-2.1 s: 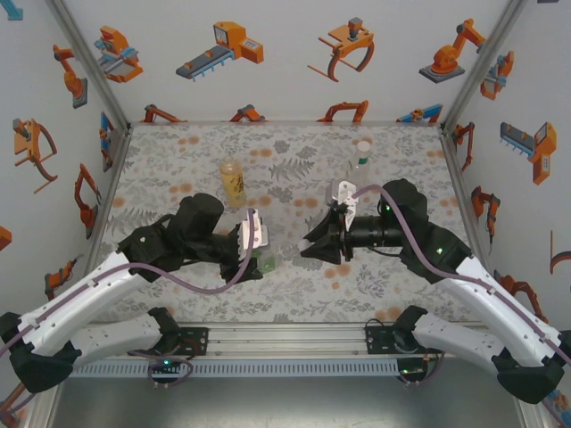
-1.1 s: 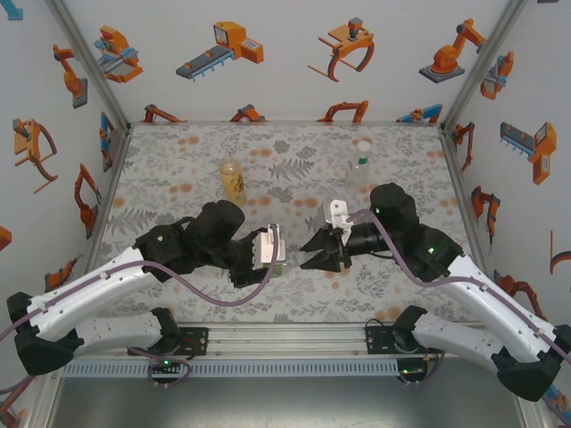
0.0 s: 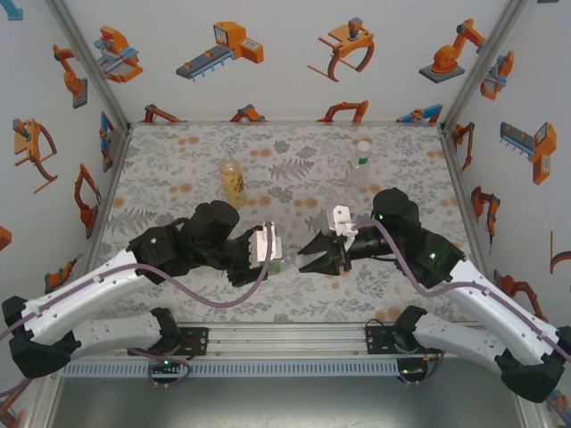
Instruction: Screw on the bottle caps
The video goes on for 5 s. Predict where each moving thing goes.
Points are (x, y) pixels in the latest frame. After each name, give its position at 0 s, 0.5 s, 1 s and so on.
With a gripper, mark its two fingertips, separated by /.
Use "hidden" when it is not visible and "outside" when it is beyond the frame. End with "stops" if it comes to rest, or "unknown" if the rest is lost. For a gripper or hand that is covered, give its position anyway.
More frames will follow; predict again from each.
clear bottle with green label: (274, 266) (273, 265) (273, 265) (276, 267) (275, 272) (275, 269) (272, 258) (272, 249) (274, 246) (274, 244) (263, 243)
robot's left gripper: (277, 253)/(278, 274) (277, 253)/(278, 274) (278, 254)/(278, 275) (280, 256)/(280, 277) (281, 261)/(280, 282) (281, 259)/(280, 280) (278, 244)/(282, 265) (274, 239)/(279, 259) (281, 230)/(287, 250) (276, 234)/(282, 254) (253, 233)/(261, 252)
robot's right gripper: (297, 262)/(296, 248) (296, 257)/(295, 243) (296, 256)/(296, 241) (296, 257)/(296, 243) (297, 264)/(295, 249) (295, 257)/(295, 244) (296, 225)/(302, 221) (300, 217)/(305, 224) (307, 204)/(313, 209) (312, 197)/(321, 199) (307, 226)/(317, 225)

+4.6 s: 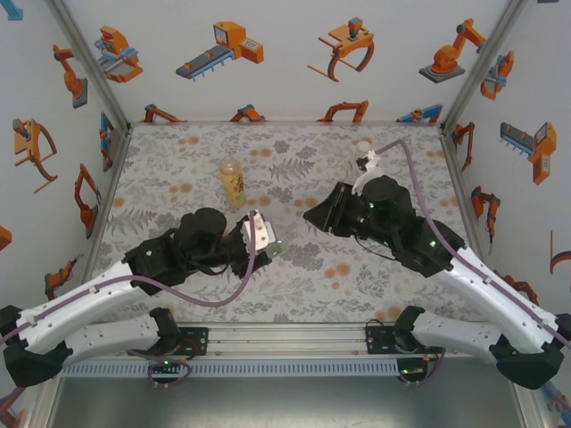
clear bottle with green label: (274, 243) (261, 243) (249, 242) (246, 240) (245, 240) (245, 240) (245, 240) (248, 241) (257, 248) (270, 257) (276, 262)
robot's left gripper: (273, 235)/(280, 254) (249, 232)/(258, 251) (246, 233)/(255, 252) (243, 232)/(252, 251) (241, 232)/(251, 251) (241, 231)/(251, 250) (241, 231)/(251, 250) (242, 232)/(252, 251) (254, 238)/(262, 257) (271, 247)/(275, 268) (276, 251)/(277, 272)
robot's right gripper: (314, 197)/(323, 200) (305, 229)/(315, 229) (302, 241)/(311, 240) (301, 241)/(311, 241) (301, 244)/(314, 243) (300, 245)/(312, 243) (300, 244)/(312, 242) (301, 243)/(311, 241) (302, 224)/(312, 222) (305, 230)/(310, 220) (299, 250)/(298, 235)

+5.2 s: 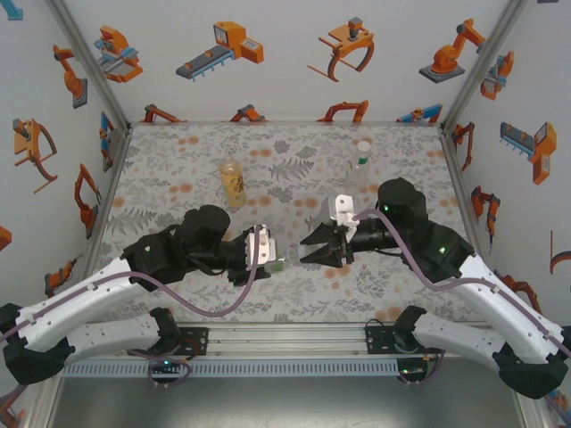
clear bottle with green label: (277, 264) (277, 264) (277, 265) (277, 266) (277, 268) (277, 267) (277, 264) (272, 254) (274, 251) (280, 256) (282, 262)
robot's left gripper: (278, 251)/(279, 272) (279, 252)/(280, 273) (280, 253)/(280, 274) (279, 254)/(279, 275) (280, 257)/(280, 278) (280, 258)/(280, 279) (279, 254)/(280, 275) (274, 244)/(278, 264) (276, 240)/(281, 260) (283, 243)/(285, 264) (283, 250)/(283, 272)
robot's right gripper: (298, 251)/(298, 237) (296, 255)/(295, 241) (295, 253)/(294, 239) (295, 256)/(294, 241) (295, 260)/(293, 245) (294, 261)/(292, 246) (293, 242)/(296, 231) (298, 220)/(303, 226) (301, 214)/(308, 222) (303, 203)/(319, 205) (300, 251)/(303, 226)

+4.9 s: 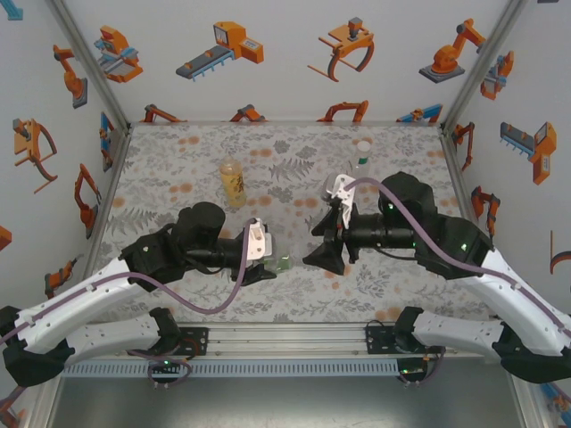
clear bottle with green label: (282, 261) (282, 263) (282, 263) (282, 263) (281, 263) (282, 266) (284, 272) (286, 278) (282, 271) (273, 256) (265, 242)
white bottle cap: (301, 251) (300, 253) (300, 253) (299, 253) (298, 252) (300, 256) (304, 263) (308, 269) (303, 262) (293, 246) (285, 233)
robot's left gripper: (283, 250)/(283, 272) (282, 252)/(282, 274) (282, 252)/(282, 274) (282, 252)/(282, 273) (282, 252)/(282, 273) (282, 252)/(282, 274) (288, 257)/(284, 280) (293, 272)/(285, 293) (295, 274)/(286, 295) (278, 249)/(278, 271) (267, 227)/(274, 246)
robot's right gripper: (299, 244)/(306, 221) (295, 255)/(296, 233) (293, 253)/(294, 232) (292, 253)/(293, 235) (291, 253)/(292, 234) (292, 253)/(292, 238) (303, 264)/(299, 247) (313, 278)/(306, 260) (316, 280)/(310, 263) (297, 244)/(299, 230) (293, 207)/(299, 209)

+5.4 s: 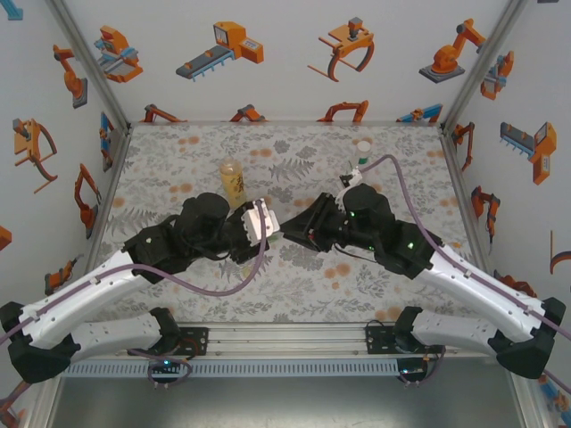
clear bottle with green label: (263, 237) (279, 256) (279, 268) (279, 269) (279, 267) (279, 267) (276, 256) (269, 248) (271, 247) (293, 222) (310, 192)
white bottle cap: hidden (302, 248) (301, 263) (300, 264) (300, 261) (299, 260) hidden hidden hidden hidden hidden
robot's left gripper: (271, 221)/(277, 240) (282, 244)/(282, 267) (283, 259)/(280, 282) (283, 260)/(280, 282) (283, 259)/(281, 281) (283, 259)/(281, 281) (281, 245)/(283, 267) (272, 238)/(277, 257) (273, 223)/(283, 253) (260, 216)/(274, 245) (230, 216)/(251, 239)
robot's right gripper: (291, 212)/(295, 219) (308, 214)/(319, 207) (300, 257)/(301, 233) (298, 261)/(298, 238) (297, 259)/(297, 240) (297, 248)/(298, 246) (295, 226)/(301, 223) (294, 218)/(301, 223) (294, 218)/(301, 223) (306, 194)/(317, 196) (313, 153)/(323, 153)

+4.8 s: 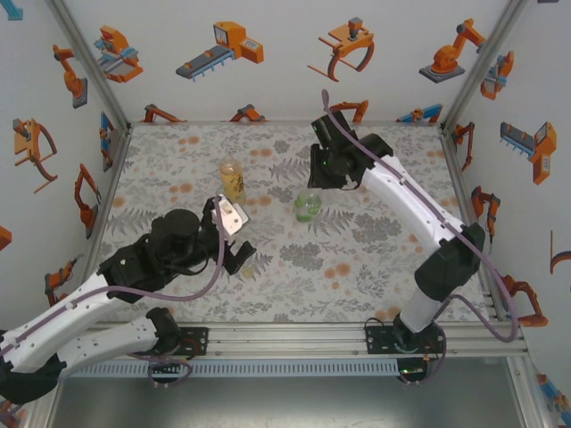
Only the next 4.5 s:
clear bottle with green label: (309, 202) (313, 177) (316, 176) (316, 176) (316, 176) (316, 176) (316, 176) (316, 176) (316, 176) hidden
bottle with yellow label: (233, 183) (233, 183) (233, 183) (233, 183) (233, 183) (233, 183) (233, 183) (235, 183) (238, 184) (248, 193)
robot's left gripper: (242, 213)/(261, 239) (220, 221)/(241, 242) (216, 222)/(238, 242) (210, 222)/(233, 242) (204, 225)/(227, 244) (189, 228)/(213, 247) (187, 229)/(211, 248) (185, 232)/(209, 250) (179, 235)/(202, 251) (200, 223)/(222, 246)
robot's right gripper: (312, 170)/(323, 170) (310, 147)/(320, 146) (312, 146)/(321, 145) (309, 145)/(324, 143) (295, 139)/(313, 135) (248, 173)/(272, 160) (227, 173)/(249, 158) (217, 166)/(234, 155) (220, 168)/(232, 158) (235, 166)/(244, 152)

